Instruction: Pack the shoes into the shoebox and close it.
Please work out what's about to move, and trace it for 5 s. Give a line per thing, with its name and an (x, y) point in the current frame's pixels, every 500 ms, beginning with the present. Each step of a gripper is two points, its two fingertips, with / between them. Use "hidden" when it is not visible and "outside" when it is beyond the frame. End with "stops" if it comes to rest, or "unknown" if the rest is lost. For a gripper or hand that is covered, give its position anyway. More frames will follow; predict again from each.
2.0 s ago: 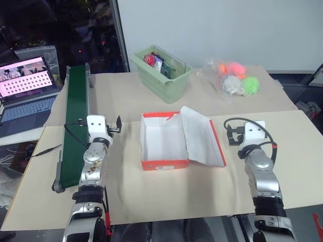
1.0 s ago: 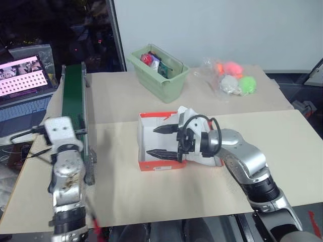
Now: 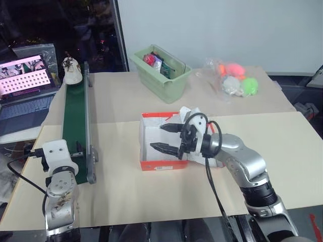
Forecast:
white sneaker with brown laces: (72, 71) (71, 84) (69, 100) (68, 117) (67, 135) (68, 136) (78, 87) (144, 102) (145, 102) (142, 101) (146, 100)
left gripper: (49, 144)/(78, 142) (52, 140)/(81, 138) (53, 137)/(82, 135) (53, 136)/(81, 135) (55, 137)/(79, 136) (57, 138)/(75, 137) (68, 91)/(89, 91) (135, 100)/(150, 105) (135, 100)/(149, 105) (131, 99)/(146, 104) (135, 99)/(149, 105)
right gripper: (149, 144)/(159, 127) (150, 150)/(158, 132) (149, 151)/(157, 133) (148, 149)/(157, 132) (147, 147)/(157, 130) (149, 145)/(159, 127) (151, 102)/(156, 105) (148, 92)/(153, 97) (149, 95)/(154, 99) (150, 99)/(155, 102) (144, 99)/(149, 103)

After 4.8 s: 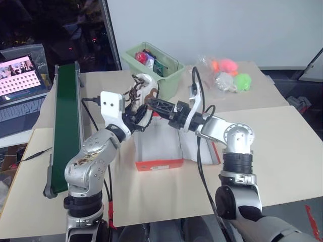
white sneaker with brown laces: (144, 101) (150, 98) (160, 101) (170, 104) (176, 114) (170, 134) (168, 138) (166, 139) stops
left gripper: (133, 99)/(147, 105) (138, 98)/(151, 105) (137, 108)/(149, 118) (136, 118)/(147, 131) (137, 127)/(147, 143) (141, 130)/(151, 148) (143, 130)/(153, 149) (127, 123)/(140, 138) (87, 115)/(108, 121) (48, 118)/(77, 116) (45, 122)/(73, 120)
right gripper: (146, 101)/(151, 104) (142, 96)/(147, 102) (153, 101)/(158, 105) (164, 106)/(168, 108) (171, 116)/(174, 116) (166, 135)/(169, 133) (161, 134)/(164, 130) (157, 121)/(166, 111) (157, 119)/(171, 104) (155, 138)/(167, 120) (149, 146)/(160, 125)

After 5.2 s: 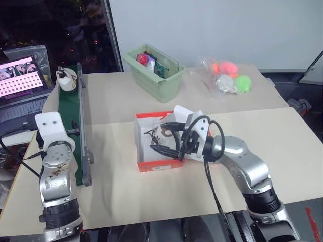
white sneaker with brown laces: (67, 80) (67, 94) (66, 109) (66, 128) (55, 101) (135, 101) (159, 101) (162, 98) (166, 94) (165, 112) (154, 135)
left gripper: (44, 123)/(73, 120) (48, 128)/(76, 125) (53, 136)/(82, 134) (54, 136)/(81, 135) (44, 107)/(66, 106) (125, 109)/(141, 113) (151, 106)/(167, 111) (149, 107)/(166, 114) (138, 108)/(158, 122) (124, 133)/(137, 153) (134, 140)/(145, 161)
right gripper: (149, 146)/(160, 126) (148, 147)/(158, 127) (148, 146)/(158, 127) (149, 150)/(158, 130) (149, 139)/(160, 120) (158, 103)/(164, 107) (158, 95)/(163, 104) (159, 93)/(163, 101) (164, 88)/(167, 95) (160, 107)/(163, 109) (148, 131)/(151, 129)

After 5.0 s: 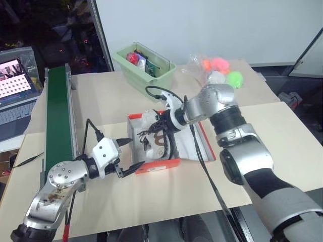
white sneaker with brown laces: (154, 135) (148, 136) (144, 139) (141, 141) (142, 142) (141, 142) (142, 142) stops
left gripper: (134, 140)/(145, 161) (136, 138)/(148, 160) (139, 137)/(150, 159) (140, 134)/(152, 157) (140, 135)/(151, 157) (139, 134)/(151, 156) (134, 136)/(146, 157) (127, 139)/(140, 159) (123, 143)/(135, 163) (125, 141)/(137, 162) (126, 138)/(138, 160)
right gripper: (148, 131)/(151, 129) (142, 125)/(144, 123) (137, 118)/(139, 117) (137, 110)/(139, 109) (145, 118)/(147, 117) (135, 133)/(137, 132) (157, 134)/(159, 133) (186, 131)/(188, 130) (206, 146)/(207, 146) (197, 155)/(199, 154) (199, 148)/(201, 147)

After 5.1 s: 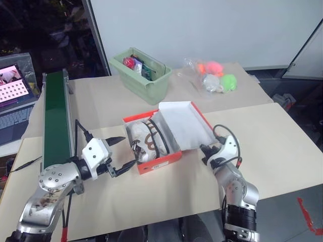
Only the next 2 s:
red shoebox with hinged lid: (168, 136) (161, 135) (150, 137) (147, 141) (147, 141)
left gripper: (126, 138)/(138, 159) (113, 142)/(128, 162) (98, 148)/(117, 167) (101, 149)/(120, 169) (105, 144)/(124, 164)
right gripper: (200, 146)/(202, 145) (189, 141)/(191, 140) (172, 141)/(174, 140) (153, 132)/(155, 131) (145, 144)/(146, 143)

